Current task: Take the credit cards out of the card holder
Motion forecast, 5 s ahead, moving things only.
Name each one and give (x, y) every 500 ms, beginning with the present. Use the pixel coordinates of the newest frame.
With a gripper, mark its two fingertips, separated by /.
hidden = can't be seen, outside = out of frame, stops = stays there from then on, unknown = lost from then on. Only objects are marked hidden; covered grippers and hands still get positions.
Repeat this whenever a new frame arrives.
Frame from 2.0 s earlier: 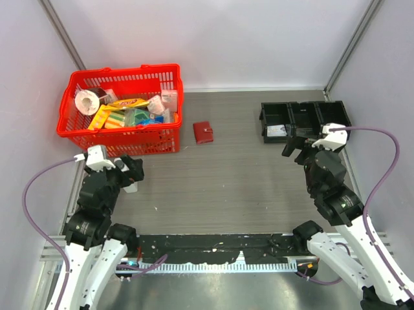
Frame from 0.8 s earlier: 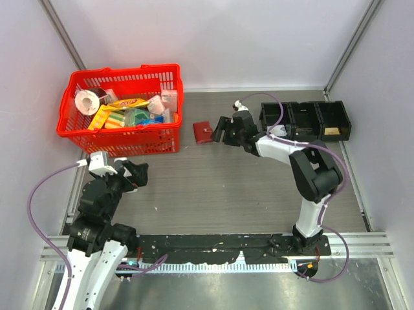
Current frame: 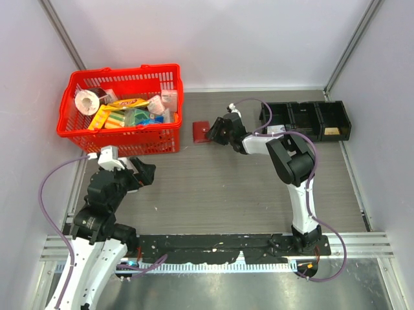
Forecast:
red card holder: (201, 132) (200, 131) (210, 150) (220, 169) (225, 179) stops
robot's left gripper: (134, 170)/(154, 165) (139, 171)/(159, 166) (146, 171)/(165, 166) (178, 180)/(199, 179) (175, 183)/(198, 180) (172, 181)/(195, 176) (186, 179)/(208, 178) (199, 181)/(217, 179) (206, 182)/(221, 180) (210, 181)/(221, 179) (212, 181)/(222, 179)
robot's right gripper: (206, 136)/(211, 138) (207, 137)/(207, 137) (218, 159)/(218, 159) (231, 177)/(237, 178) (254, 164)/(276, 168) (253, 162)/(275, 164) (241, 174)/(262, 174) (244, 177)/(262, 180) (239, 184)/(257, 185) (235, 171)/(247, 171) (227, 170)/(233, 171)

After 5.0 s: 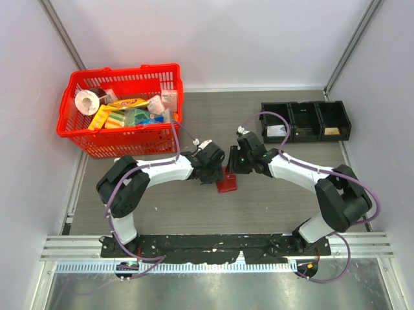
robot's left gripper: (212, 181)/(222, 179) (213, 180)/(222, 178) (217, 179)/(220, 179) (218, 178)/(219, 178) (218, 178)/(218, 178) (215, 177)/(219, 177) (213, 171)/(234, 173) (212, 173)/(233, 178) (215, 177)/(236, 183) (216, 176)/(232, 181) (204, 165)/(219, 167)
robot's right gripper: (226, 171)/(233, 171) (225, 176)/(233, 176) (228, 176)/(234, 175) (233, 174)/(237, 174) (240, 179)/(247, 179) (241, 178)/(242, 178) (239, 181)/(240, 181) (239, 180)/(239, 181) (239, 181)/(239, 181) (240, 181)/(241, 181) (244, 187)/(244, 187)

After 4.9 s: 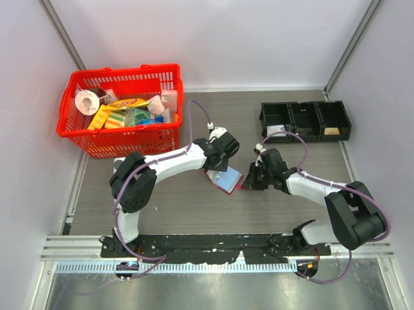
robot's left gripper: (205, 165)/(220, 167) (199, 174)/(207, 175) (203, 178)/(209, 178) (206, 181)/(211, 180) (207, 181)/(212, 180) (207, 181)/(212, 181) (207, 182)/(213, 181) (198, 182)/(212, 179) (200, 177)/(216, 174) (206, 180)/(217, 179) (208, 180)/(219, 179)
robot's right gripper: (243, 187)/(244, 187) (244, 184)/(248, 185) (235, 164)/(248, 167) (231, 172)/(242, 176) (232, 174)/(243, 179) (229, 174)/(239, 178) (212, 174)/(221, 176) (218, 167)/(229, 168) (229, 165)/(242, 167) (234, 175)/(247, 177) (235, 177)/(247, 179)

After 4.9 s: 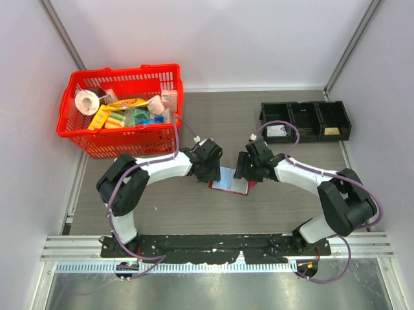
robot's right gripper: (235, 177)/(247, 179) (232, 176)/(243, 178) (223, 169)/(232, 172) (221, 157)/(233, 158) (240, 166)/(253, 165) (242, 174)/(253, 172) (241, 174)/(251, 173) (242, 174)/(252, 173) (241, 173)/(250, 172) (239, 175)/(245, 175) (229, 175)/(233, 175)

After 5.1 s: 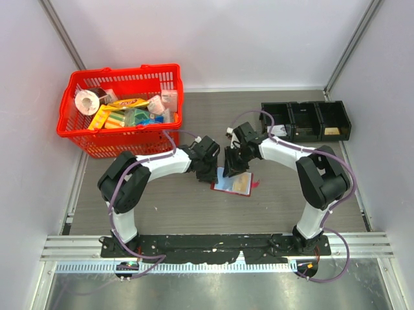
robot's left gripper: (211, 182)/(217, 181) (211, 182)/(217, 181) (211, 182)/(217, 181) (211, 182)/(217, 181) (211, 182)/(217, 181) (211, 182)/(217, 182) (211, 183)/(217, 183) (212, 184)/(217, 183) (205, 184)/(213, 183) (214, 174)/(221, 173) (217, 179)/(222, 178)
robot's right gripper: (224, 176)/(228, 176) (221, 165)/(231, 164) (239, 182)/(252, 185) (237, 180)/(247, 182) (239, 180)/(249, 182) (236, 180)/(245, 182) (232, 180)/(240, 182) (217, 170)/(223, 172) (217, 171)/(224, 172) (228, 170)/(234, 171) (228, 177)/(233, 178)

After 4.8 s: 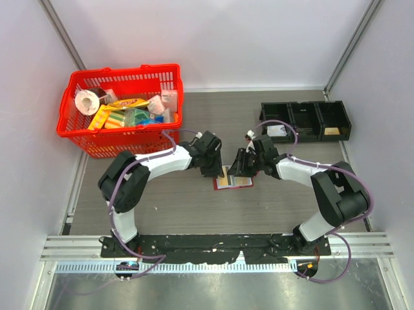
robot's right gripper: (228, 173)/(234, 175) (227, 178)/(231, 179) (231, 179)/(231, 179) (236, 180)/(236, 180) (236, 180)/(236, 180) (235, 180)/(236, 180) (234, 176)/(236, 177) (231, 175)/(233, 177) (232, 175)/(233, 176) (233, 174)/(234, 175) (228, 175)/(231, 177)

